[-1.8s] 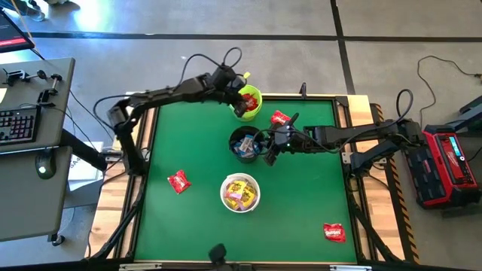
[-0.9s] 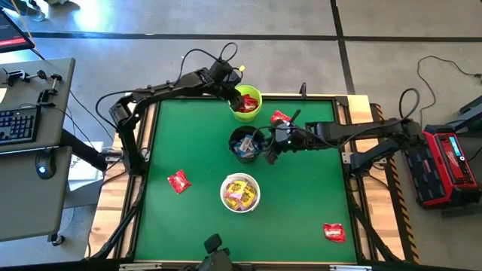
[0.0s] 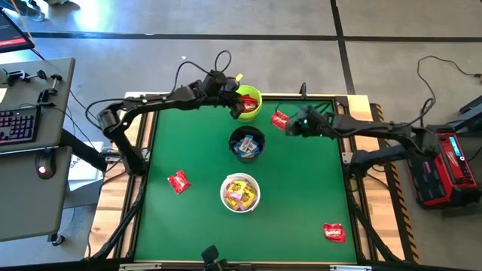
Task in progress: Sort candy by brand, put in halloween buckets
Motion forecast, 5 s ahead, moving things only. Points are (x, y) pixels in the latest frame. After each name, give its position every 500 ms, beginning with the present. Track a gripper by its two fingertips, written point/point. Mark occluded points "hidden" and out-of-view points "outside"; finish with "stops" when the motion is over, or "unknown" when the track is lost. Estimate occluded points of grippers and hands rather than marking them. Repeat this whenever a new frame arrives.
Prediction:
robot's left gripper: (241, 95)/(245, 100) (226, 101)/(229, 106) (215, 105)/(219, 109) (214, 107)/(218, 112) (215, 111)/(219, 116) (213, 116)/(217, 121) (213, 117)/(217, 122) (213, 117)/(217, 122) (214, 119)/(218, 124) stops
robot's right gripper: (290, 129)/(294, 129) (288, 119)/(297, 120) (283, 120)/(289, 121) (286, 119)/(287, 119) (278, 117)/(280, 117) (268, 121)/(273, 116) (274, 123)/(274, 123) (281, 126)/(282, 124) (281, 133)/(283, 129) (280, 129)/(281, 129) (277, 126)/(278, 125)

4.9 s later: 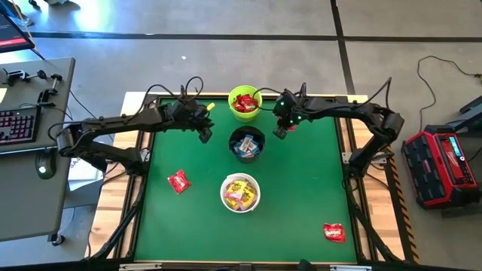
red Skittles packet: (288, 123) (287, 123) (282, 120) (274, 125) (267, 129) (266, 129) (266, 129) (266, 129) (268, 128) (276, 122) hidden
robot's left gripper: (212, 121)/(214, 124) (209, 125)/(211, 128) (209, 125)/(211, 128) (208, 125)/(210, 128) (210, 128)/(210, 129) (209, 127)/(209, 127) (207, 128)/(207, 128) (204, 128)/(204, 129) stops
robot's right gripper: (278, 125)/(278, 124) (280, 127)/(283, 123) (280, 126)/(280, 126) (270, 111)/(270, 111) (254, 87)/(254, 87) (268, 115)/(268, 115) (268, 142)/(269, 138) (263, 141)/(265, 137) (267, 139)/(267, 139) (276, 119)/(276, 119) (258, 95)/(258, 95)

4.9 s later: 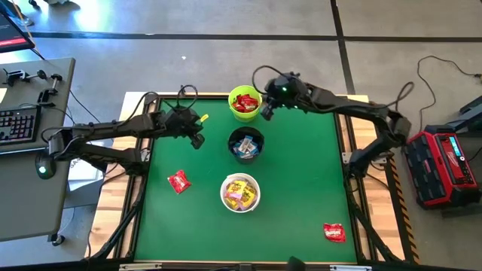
red Skittles packet: hidden (267, 129) (267, 129) (267, 129) (267, 129) (265, 128) (263, 127) (262, 125) (261, 116) (260, 107) (268, 108)
robot's left gripper: (202, 127)/(203, 127) (196, 130)/(196, 130) (194, 130)/(194, 130) stops
robot's right gripper: (262, 97)/(262, 97) (257, 99)/(257, 99) (272, 122)/(272, 122) (277, 132)/(281, 134) (273, 134)/(277, 137) (272, 125)/(275, 128) (266, 129)/(268, 131) (268, 127)/(268, 127) (273, 115)/(273, 115) (264, 95)/(264, 95) (248, 90)/(248, 90)

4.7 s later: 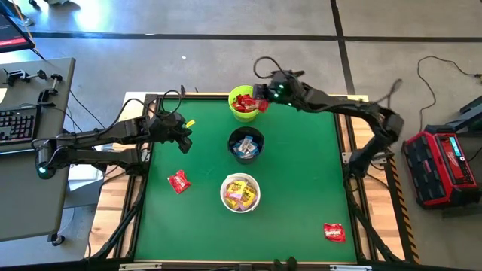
red Skittles packet: (260, 104) (273, 111) (273, 111) (273, 111) (273, 111) (275, 111) (279, 112) (281, 108) stops
robot's right gripper: (255, 89)/(255, 89) (254, 90)/(254, 90) (279, 110)/(279, 110) (273, 106)/(280, 104) (272, 107)/(279, 106) (276, 110)/(277, 110) (281, 107)/(281, 107) (281, 95)/(281, 95) (282, 102)/(286, 101) (280, 107)/(288, 107) (281, 108)/(289, 107)

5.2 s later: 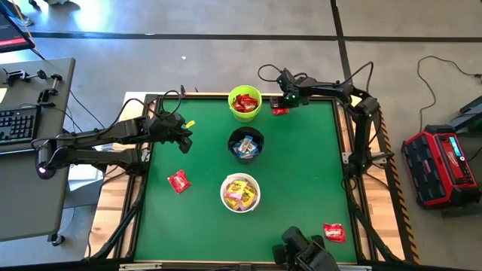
red Skittles packet: (280, 108) (280, 108) (285, 107) (286, 108) (286, 109) (286, 111) hidden hidden hidden hidden (270, 87)
robot's right gripper: (281, 107)/(286, 107) (283, 107)/(283, 107) (283, 100)/(283, 100) (282, 99)/(282, 99) (288, 112)/(291, 102) (287, 121)/(288, 112) (287, 117)/(288, 109) (286, 110)/(288, 103) (287, 107)/(288, 107) (281, 105)/(281, 105) (277, 92)/(277, 92)

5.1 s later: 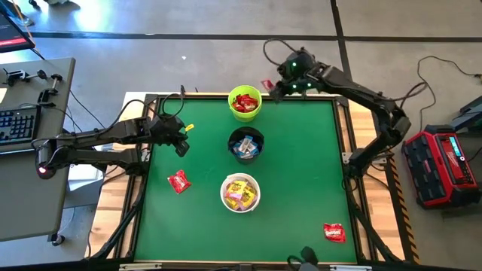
red Skittles packet: (270, 87) (252, 92) (245, 96) (244, 98) stops
robot's left gripper: (187, 136)/(187, 137) (188, 136)/(188, 136) (189, 135)/(189, 136) (190, 135)/(190, 135) (190, 136)/(190, 136) (190, 137)/(191, 137) (192, 145)/(192, 145) (186, 167)/(186, 167) (175, 180)/(175, 180) (174, 179)/(176, 184) (178, 174)/(179, 180)
robot's right gripper: (271, 91)/(271, 91) (249, 96)/(249, 96) (245, 100)/(245, 100) (246, 103)/(249, 102) (250, 93)/(256, 91) (246, 101)/(247, 100) (242, 99)/(242, 99) (236, 111)/(236, 111) (235, 120)/(235, 120) (239, 124)/(239, 124) (253, 120)/(253, 120)

